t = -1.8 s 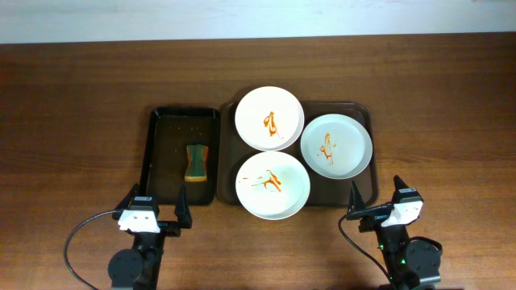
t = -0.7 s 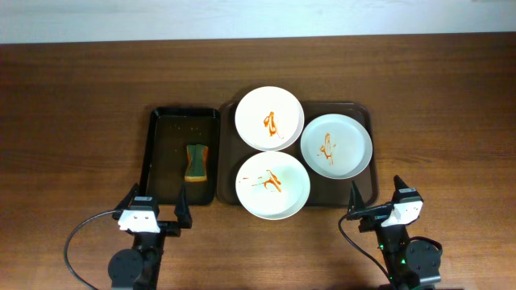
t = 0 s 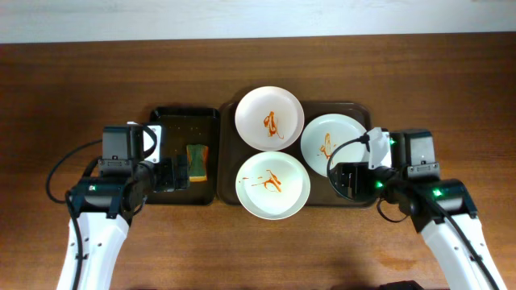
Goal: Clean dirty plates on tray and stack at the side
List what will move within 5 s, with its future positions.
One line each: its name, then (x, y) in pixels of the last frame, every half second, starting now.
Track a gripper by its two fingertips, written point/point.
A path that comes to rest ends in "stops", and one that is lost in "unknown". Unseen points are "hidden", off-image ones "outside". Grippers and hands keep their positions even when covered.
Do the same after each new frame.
green and yellow sponge: (197, 163) (197, 163) (197, 164) (198, 164) (198, 164) (184, 114) (173, 80) (169, 83) (184, 119) (195, 153) (204, 151)
robot's left gripper: (146, 168)/(188, 166) (185, 170)/(208, 170) (189, 162)/(205, 163) (200, 165)/(200, 165) (200, 167)/(200, 167) (182, 116)/(182, 116) (172, 85)/(172, 85) (170, 86)/(170, 86) (178, 124)/(178, 124) (198, 159)/(198, 159) (199, 158)/(199, 158)
robot's right gripper: (332, 174)/(368, 172) (305, 189)/(316, 190) (305, 189)/(316, 191) (306, 190)/(317, 192) (306, 190)/(317, 193) (306, 191)/(317, 193) (307, 190)/(319, 192) (307, 188)/(321, 191) (299, 184)/(327, 189) (305, 185)/(320, 187) (304, 189)/(304, 189)

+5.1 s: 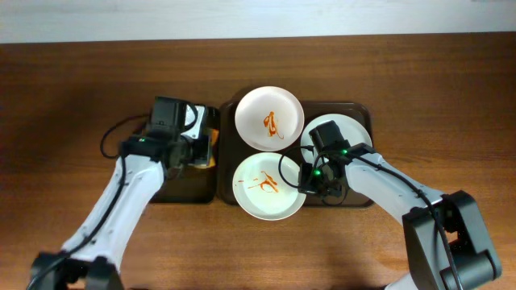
green and yellow sponge: (206, 149) (254, 170) (267, 176) (223, 151) (252, 182) (248, 165) (221, 158) (186, 158) stops
greenish white plate: (269, 186) (269, 185) (268, 183) (265, 184) (266, 184) (267, 184) (273, 176) (282, 162) (280, 149) (292, 152) (359, 220)
pinkish white plate: (269, 118) (269, 117) (269, 116) (270, 114) (270, 114) (270, 112) (270, 110) (270, 110) (270, 110) (270, 110) (267, 106)
robot's left gripper: (205, 150)/(205, 150) (280, 173)/(280, 173) (263, 179)/(263, 179) (219, 149)/(219, 149) (253, 183)/(253, 183) (236, 164)/(236, 164) (202, 149)/(202, 149) (186, 157)/(186, 157) stops
robot's right gripper: (304, 189)/(304, 189) (303, 185)/(303, 185) (303, 185)/(303, 185) (301, 185)/(301, 185) (302, 186)/(302, 186) (301, 185)/(301, 185) (309, 188)/(309, 188) (310, 149)/(311, 148) (308, 133)/(308, 133) (290, 122)/(290, 122) (387, 133)/(388, 133)

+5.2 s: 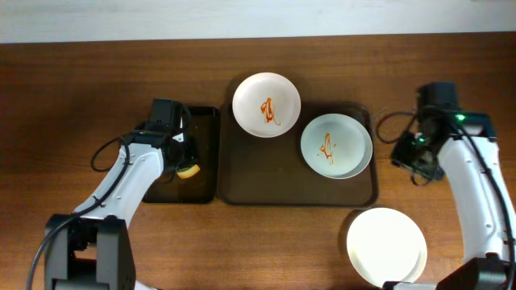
greenish white plate: (386, 247) (386, 247) (395, 239) (404, 230) (413, 214) (415, 208) (418, 200) (426, 183) (422, 156) (416, 149) (415, 149)
robot's right gripper: (400, 164)/(415, 171) (392, 213)/(399, 218) (403, 192)/(407, 195) (390, 214)/(391, 215) (401, 168)/(405, 171) (442, 196)/(453, 211) (447, 221)/(456, 235) (441, 221)/(442, 222) (438, 179)/(438, 179) (425, 180)/(430, 188) (362, 150)/(384, 157)

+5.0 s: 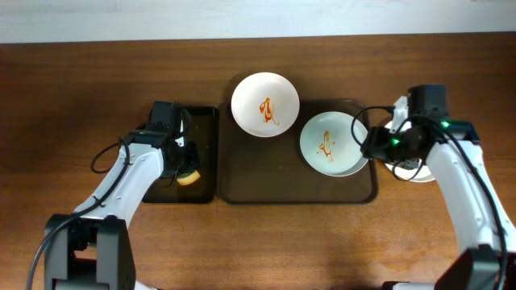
green and yellow sponge: (187, 167) (187, 167) (225, 161) (277, 152) (304, 169) (300, 169) (281, 161) (292, 169) (288, 174) (244, 155) (201, 148)
pale blue plate: (335, 143) (332, 145) (318, 153) (302, 164) (298, 167) stops
robot's left gripper: (188, 166)/(188, 166) (188, 166)/(188, 166) (192, 162)/(192, 162) (278, 144)/(278, 144) (309, 171)/(309, 171) (300, 174)/(300, 174) (271, 160)/(271, 160) (295, 172)/(295, 172) (287, 175)/(287, 175) (251, 146)/(251, 146) (195, 145)/(195, 145)
robot's right gripper: (363, 149)/(386, 156) (354, 167)/(361, 170) (331, 177)/(331, 177) (330, 177)/(331, 178) (330, 178)/(331, 178) (330, 178)/(331, 178) (331, 178)/(331, 178) (331, 178)/(331, 178) (331, 178)/(331, 178) (329, 179)/(329, 179) (328, 173)/(336, 176)

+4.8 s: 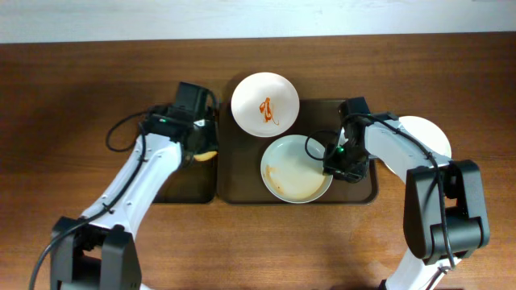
green and yellow sponge: (205, 144) (194, 155) stops
pale blue plate: (297, 169) (298, 169) (316, 151) (328, 137) (347, 123) (401, 134) (412, 145) stops
pinkish white plate: (265, 105) (265, 105) (265, 105) (265, 105) (265, 105) (265, 105) (265, 105) (265, 105) (268, 121) (276, 139) (283, 150)
robot's left gripper: (204, 141)/(204, 141) (171, 158)/(202, 153) (171, 153)/(204, 147) (170, 154)/(205, 147) (170, 154)/(205, 147) (170, 155)/(205, 149) (170, 156)/(205, 149) (170, 156)/(205, 149) (170, 156)/(205, 149) (180, 149)/(214, 142) (199, 141)/(202, 141)
robot's right gripper: (325, 174)/(337, 177) (330, 174)/(334, 175) (345, 161)/(345, 161) (368, 137)/(368, 137) (379, 125)/(379, 125) (443, 150)/(443, 150) (390, 126)/(415, 137) (303, 95)/(322, 95) (298, 120)/(298, 120) (315, 153)/(315, 153) (317, 155)/(317, 155)

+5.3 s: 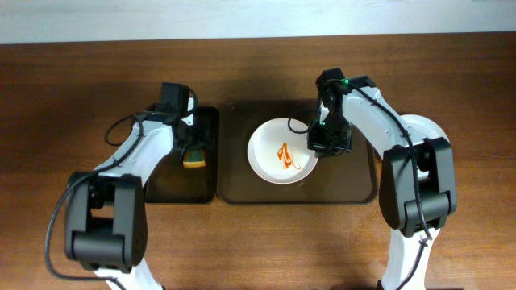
green and yellow sponge: (194, 151) (195, 153) (193, 153) (190, 137) (182, 111) (176, 72) (182, 109) (232, 132) (282, 156) (280, 153) (257, 142)
pinkish white plate: (283, 151) (283, 151) (283, 151) (283, 151) (283, 151) (284, 151) (285, 152) (284, 153) (283, 154) (278, 154) (272, 156)
robot's left gripper: (183, 143)/(209, 140) (195, 160)/(195, 160) (187, 150)/(208, 148) (196, 144)/(196, 144) (183, 117)/(183, 117) (177, 77)/(177, 77) (184, 116)/(184, 116) (211, 135)/(211, 135) (303, 158)/(303, 158) (278, 155)/(278, 155) (269, 150)/(269, 150)
robot's right gripper: (317, 156)/(317, 156) (317, 157)/(317, 157) (317, 157)/(317, 157) (317, 157)/(318, 157) (317, 157)/(318, 157) (318, 157)/(318, 157) (318, 157)/(319, 157) (319, 158)/(319, 158) (316, 159)/(316, 159) (317, 159)/(317, 159) (303, 149)/(318, 151)

